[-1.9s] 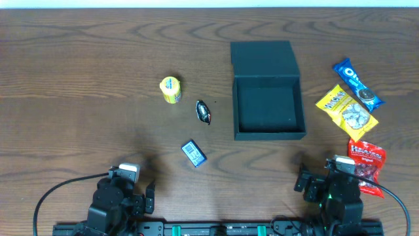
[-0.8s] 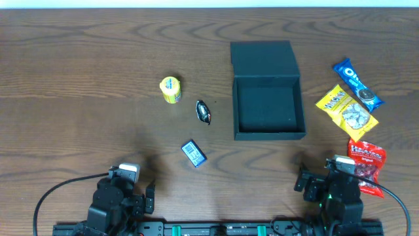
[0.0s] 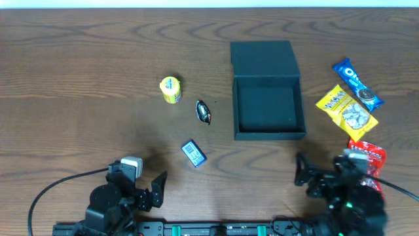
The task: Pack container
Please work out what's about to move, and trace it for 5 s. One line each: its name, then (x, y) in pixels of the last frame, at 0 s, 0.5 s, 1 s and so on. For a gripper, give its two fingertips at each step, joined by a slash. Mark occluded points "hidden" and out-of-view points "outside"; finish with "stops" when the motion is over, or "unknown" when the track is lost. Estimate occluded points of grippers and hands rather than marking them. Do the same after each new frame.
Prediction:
robot's left gripper: (135, 167)/(165, 173) (140, 166)/(168, 173) (140, 173)/(168, 180) stops
robot's right gripper: (299, 153)/(332, 157) (314, 158)/(357, 162) (346, 148)/(387, 165) (358, 132)/(394, 151) (370, 139)/(408, 153) (362, 146)/(400, 158) (363, 157)/(395, 172) (355, 159)/(386, 174) (352, 160)/(383, 176) (350, 160)/(379, 177) (358, 163)/(372, 172)

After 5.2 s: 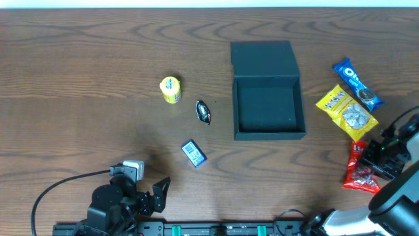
red candy bag: (364, 167) (366, 166) (367, 165) (361, 149) (306, 108) (260, 100) (253, 104) (254, 106) stops
robot's right gripper: (358, 163)/(372, 172) (365, 165)/(369, 168) (367, 165)/(369, 167) (360, 148)/(360, 148) (302, 106)/(302, 106) (261, 99)/(261, 99) (255, 105)/(255, 105) (254, 106)/(254, 106) (248, 104)/(262, 107) (252, 98)/(285, 100) (326, 103)/(361, 101)

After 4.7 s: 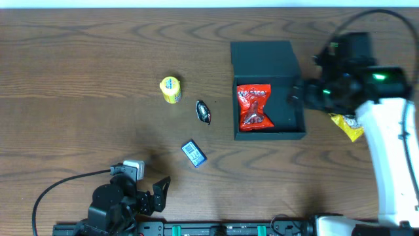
yellow candy bag: (346, 112) (346, 112) (346, 112) (346, 112) (346, 112) (346, 112) (346, 112) (345, 112) (345, 112) (345, 106) (345, 98)
robot's right gripper: (289, 99)/(324, 103) (339, 100)/(374, 96) (331, 116)/(358, 113) (334, 117)/(360, 112) (334, 117)/(361, 111) (334, 116)/(361, 112) (337, 115)/(357, 113) (339, 115)/(356, 113) (342, 114)/(353, 114) (346, 114)/(350, 113) (343, 111)/(343, 111)

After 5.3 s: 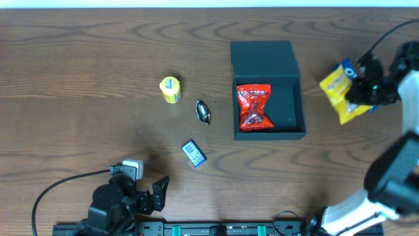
yellow candy bag: (345, 94) (331, 71) (305, 77) (287, 94) (284, 103) stops
robot's right gripper: (346, 97)/(346, 97) (326, 72)/(326, 72) (307, 81)/(307, 81) (288, 98)/(288, 98) (286, 105)/(286, 105) (285, 102)/(287, 103) (270, 95)/(295, 108) (282, 78)/(313, 79) (344, 68)/(386, 61) (355, 63)/(390, 55) (346, 80)/(375, 71)

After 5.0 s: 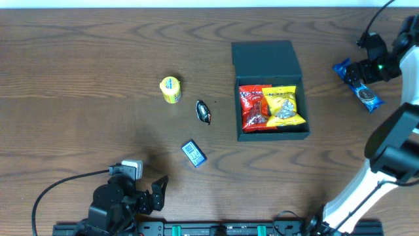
blue Oreo pack: (358, 85) (358, 85) (358, 85) (358, 85) (358, 86) (358, 86) (358, 85) (362, 67) (349, 55) (302, 81) (295, 101)
robot's right gripper: (346, 80)/(375, 72) (351, 87)/(379, 80) (345, 95)/(371, 89) (351, 95)/(374, 90) (356, 94)/(370, 91) (357, 94)/(368, 92) (358, 92)/(364, 91) (355, 81)/(359, 82) (335, 54)/(338, 54) (295, 87)/(298, 88) (293, 111)/(296, 111)

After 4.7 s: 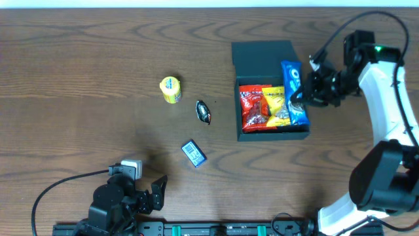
blue Oreo pack: (295, 93) (295, 106) (297, 106) (296, 106) (296, 105) (297, 105) stops
robot's left gripper: (136, 173)/(165, 178) (136, 173)/(165, 178) (136, 173)/(165, 178) (136, 173)/(165, 178) (136, 173)/(165, 178) (137, 174)/(165, 177) (137, 175)/(165, 177) (137, 175)/(165, 177) (137, 175)/(165, 177) (138, 171)/(166, 173) (139, 145)/(169, 146)
robot's right gripper: (294, 99)/(296, 100) (295, 112)/(297, 112) (297, 110)/(299, 111) (280, 105)/(305, 113) (280, 88)/(304, 92) (285, 106)/(312, 108) (269, 113)/(292, 112) (263, 121)/(285, 124) (265, 106)/(288, 109) (291, 108)/(323, 111) (311, 115)/(347, 120)

